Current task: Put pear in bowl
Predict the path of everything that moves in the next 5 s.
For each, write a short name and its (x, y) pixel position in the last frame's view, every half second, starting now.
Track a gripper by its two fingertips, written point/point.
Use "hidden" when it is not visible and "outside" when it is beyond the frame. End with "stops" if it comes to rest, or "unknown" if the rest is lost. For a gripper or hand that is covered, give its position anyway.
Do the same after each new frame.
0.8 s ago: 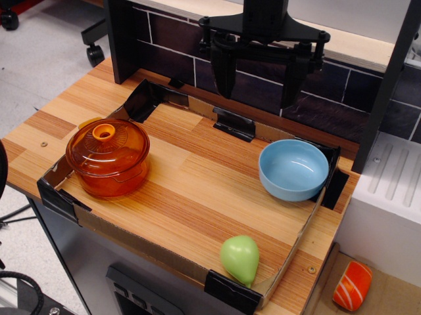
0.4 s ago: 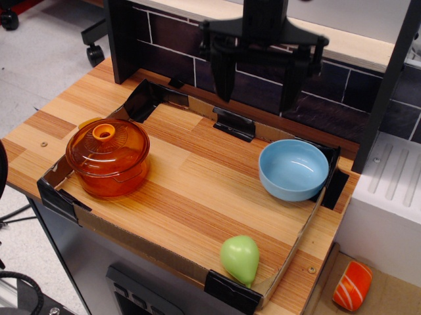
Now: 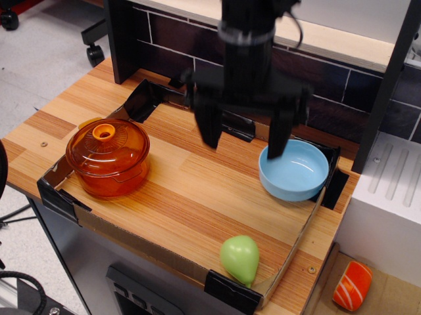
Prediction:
green pear: (240, 259) (241, 259) (241, 259) (241, 259) (241, 260) (244, 232) (249, 185) (279, 140) (301, 138) (286, 162) (280, 165)
black robot gripper: (213, 148)/(272, 159) (212, 184)/(271, 190) (211, 220)/(271, 221) (211, 255)/(271, 252) (215, 274)/(267, 273) (221, 253)/(268, 252) (225, 209)/(274, 205) (257, 165)/(303, 159) (285, 143)/(331, 135) (270, 158)/(322, 154) (254, 128)/(314, 126)

